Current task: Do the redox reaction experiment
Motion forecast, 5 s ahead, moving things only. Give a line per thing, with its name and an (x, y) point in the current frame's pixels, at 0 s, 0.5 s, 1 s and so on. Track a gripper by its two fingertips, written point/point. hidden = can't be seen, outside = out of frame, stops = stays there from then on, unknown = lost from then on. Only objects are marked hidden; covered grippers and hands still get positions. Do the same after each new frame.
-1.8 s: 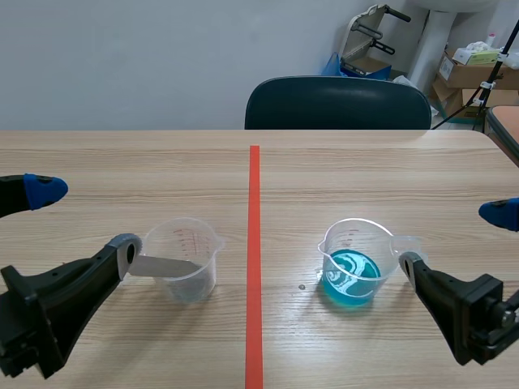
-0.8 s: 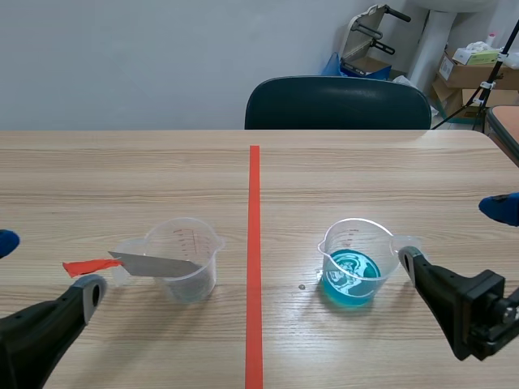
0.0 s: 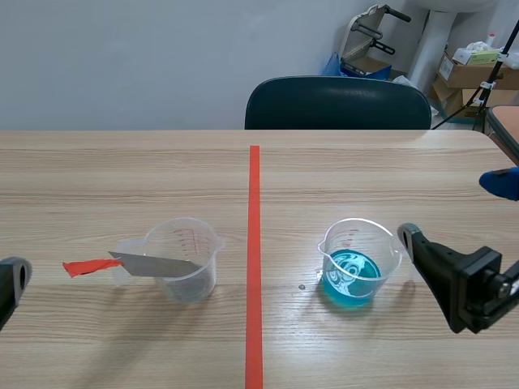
metal strip with red tape tab: (141, 267) (141, 267) (141, 267) (141, 267) (142, 265) (144, 259) hidden hidden (137, 166) (121, 143) (111, 128)
robot's left gripper: outside outside/(11, 259) outside/(25, 256) outside/(39, 259) stops
robot's right gripper: (412, 227)/(489, 181) (348, 214)/(414, 152) (204, 260)/(258, 172) (114, 280)/(166, 192) (78, 268)/(129, 182) (95, 241)/(115, 206) (113, 215)/(114, 213) (118, 161)/(119, 159) (93, 89)/(94, 88) (54, 34)/(56, 33) (55, 35)/(57, 34)

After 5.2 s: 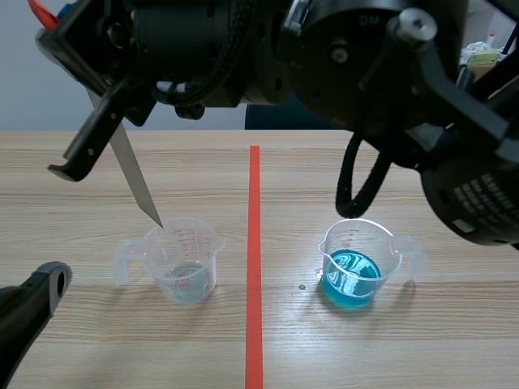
metal strip with red tape tab: (111, 128) (112, 127) (112, 127) (112, 127) (112, 127) (112, 127) (112, 127) (131, 137) (241, 113) (317, 131) (360, 145)
robot's right gripper: (55, 35)/(57, 34) (55, 35)/(57, 34) (55, 35)/(57, 34) (55, 35)/(57, 34) (55, 35)/(57, 34) (55, 35)/(57, 34) (55, 35)/(57, 34) (83, 49)/(85, 47) (201, 30)/(202, 28) (294, 57)/(294, 55) (356, 64)/(356, 62)

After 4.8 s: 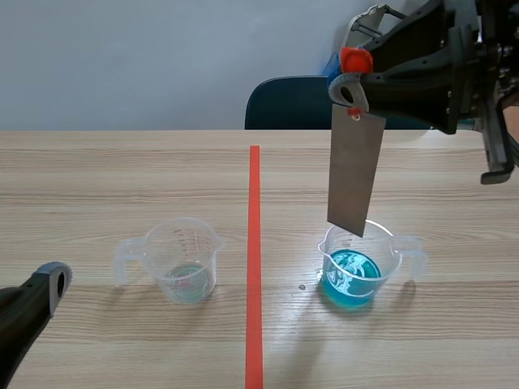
metal strip with red tape tab: (354, 152) (367, 136) (378, 168) (383, 164) stops
robot's right gripper: (340, 81)/(341, 80) (359, 61)/(359, 60) (370, 105)/(370, 104) (376, 93)/(376, 92) (376, 93)/(376, 92) (376, 93)/(376, 92) (375, 88)/(375, 87) stops

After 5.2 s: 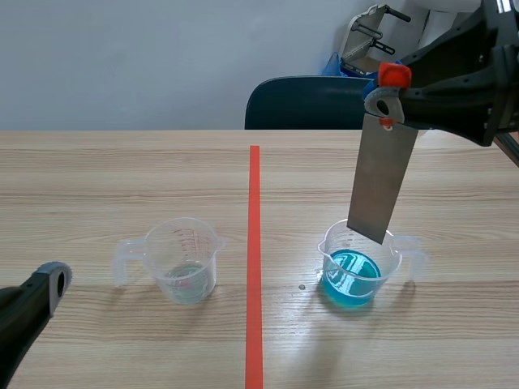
robot's left gripper: outside/(39, 260) outside/(44, 242) (103, 227)/(127, 236) (235, 208)/(235, 208) (298, 214)/(298, 214) (323, 218)/(323, 218) (307, 225)/(307, 225) (259, 253)/(266, 260) (218, 234)/(284, 290) stops

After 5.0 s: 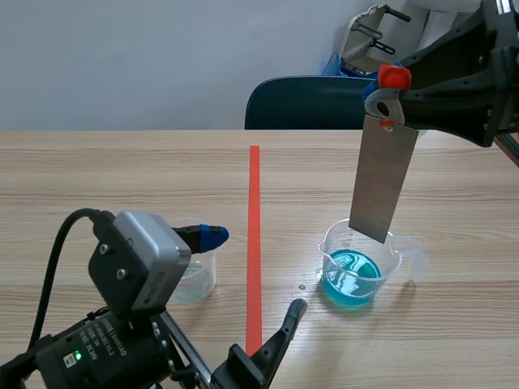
metal strip with red tape tab: (384, 163) (384, 163) (384, 163) (384, 163) (384, 163) (384, 163) (384, 163) (384, 163) (384, 163) (384, 164) (368, 173)
robot's right gripper: (376, 95)/(375, 93) (376, 95)/(375, 93) (376, 95)/(375, 93) (376, 95)/(375, 93) (376, 95)/(375, 93) (376, 95)/(375, 93) (376, 95)/(375, 93) (376, 95)/(375, 93) (376, 95)/(376, 94) (376, 97)/(376, 95) (360, 112)/(360, 110)

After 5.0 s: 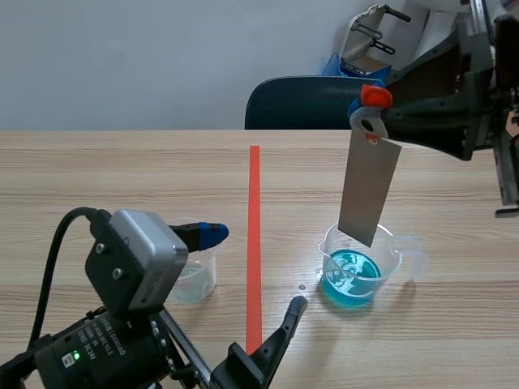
metal strip with red tape tab: (368, 173) (364, 205) (363, 212) (361, 220) (364, 231) stops
robot's right gripper: (360, 112)/(360, 110) (350, 148)/(350, 147) (347, 144)/(347, 143) (349, 165)/(349, 164) (354, 189)/(354, 188) stops

